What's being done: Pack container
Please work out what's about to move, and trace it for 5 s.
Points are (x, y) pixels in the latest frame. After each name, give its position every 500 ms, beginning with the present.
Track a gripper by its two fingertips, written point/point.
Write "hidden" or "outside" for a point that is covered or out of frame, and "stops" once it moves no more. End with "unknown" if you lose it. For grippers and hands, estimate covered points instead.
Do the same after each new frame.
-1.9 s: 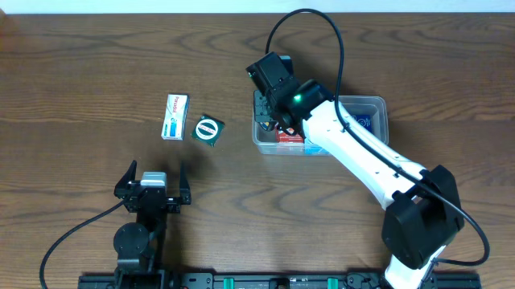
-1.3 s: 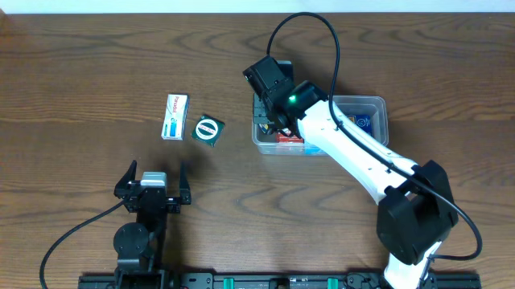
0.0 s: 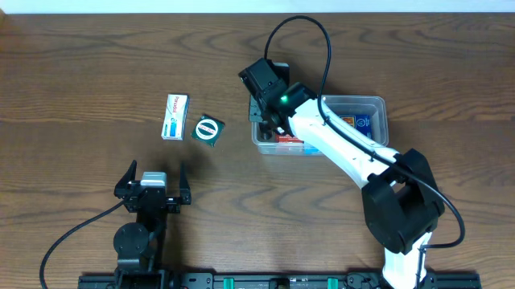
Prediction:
robot's left gripper: (137, 160)/(181, 163) (137, 160)/(181, 163) (137, 160)/(181, 163) (137, 160)/(181, 163) (137, 160)/(181, 163) (137, 160)/(181, 163) (140, 160)/(183, 163) (148, 156)/(191, 161) (141, 123)/(186, 127) (155, 89)/(194, 89) (149, 93)/(186, 95)
robot's right gripper: (257, 103)/(275, 105) (285, 72)/(310, 74) (448, 71)/(493, 90) outside outside stops

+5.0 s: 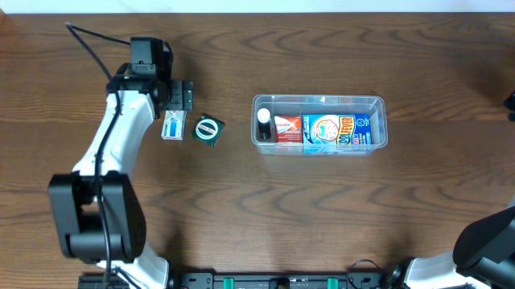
robot's left gripper: (149, 93)/(186, 95) (153, 103)/(188, 107) (162, 108)/(188, 110) (166, 109)/(186, 111) (166, 109)/(186, 111) (164, 108)/(188, 111) (164, 108)/(188, 111) (163, 106)/(189, 108) (165, 110)/(190, 113) (169, 111)/(186, 113) (168, 102)/(182, 103)

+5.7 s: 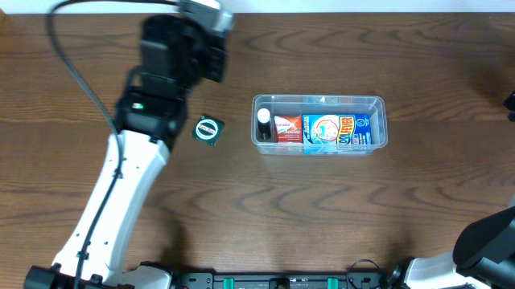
robot's left gripper: (214, 26)/(229, 32) (323, 80)/(332, 93) (345, 109)/(349, 122) (353, 103)/(356, 117) (361, 110)/(363, 124) (361, 116)/(363, 134) (361, 110)/(364, 132) (323, 67)/(341, 92) (172, 71)/(207, 81) (181, 112)/(216, 120) (195, 121)/(225, 136)

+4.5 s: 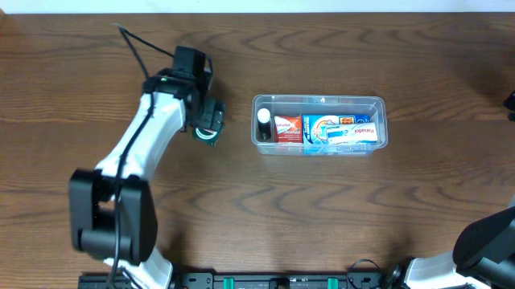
robot's left gripper: (181, 112)/(216, 120) (195, 121)/(225, 136) (199, 120)/(227, 135) (200, 124)/(228, 139) (204, 126)/(223, 136) (193, 90)/(215, 98) (209, 66)/(236, 72) (287, 83)/(312, 90) (305, 110)/(328, 114) (304, 115)/(327, 117) (301, 121)/(324, 123)

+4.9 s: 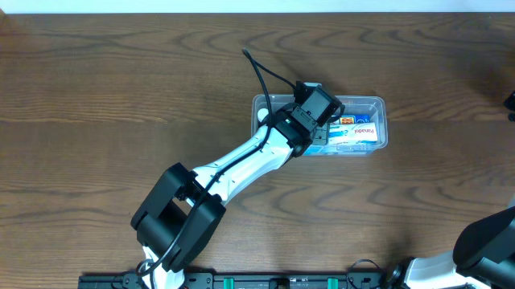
robot's left gripper: (301, 120)/(324, 123) (299, 120)/(326, 123) (302, 118)/(327, 120) (314, 119)/(314, 119) (312, 124)/(313, 124) (303, 98)/(310, 99) (176, 77)/(201, 73) (97, 121)/(132, 113) (76, 178)/(114, 171) (55, 199)/(108, 185) (69, 205)/(123, 196)

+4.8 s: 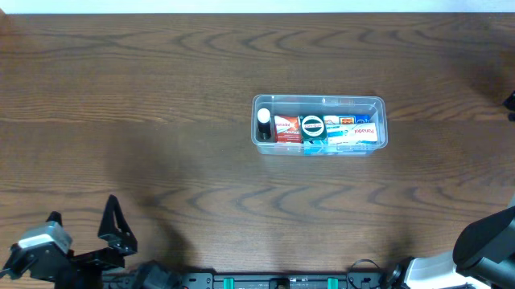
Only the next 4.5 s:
robot's left gripper: (61, 204)/(115, 191) (51, 224)/(103, 217) (84, 200)/(133, 192) (134, 175)/(176, 168) (165, 168)/(203, 167) (169, 169)/(207, 168) (164, 165)/(203, 163) (156, 155)/(196, 155) (144, 153)/(185, 151) (142, 152)/(183, 150)
robot's right gripper: outside outside (506, 82)/outside (477, 72)/(507, 103) (463, 59)/(500, 84) (470, 65)/(512, 90) (494, 108)/outside (466, 215)/outside (439, 237)/(494, 239) (446, 240)/(507, 239)

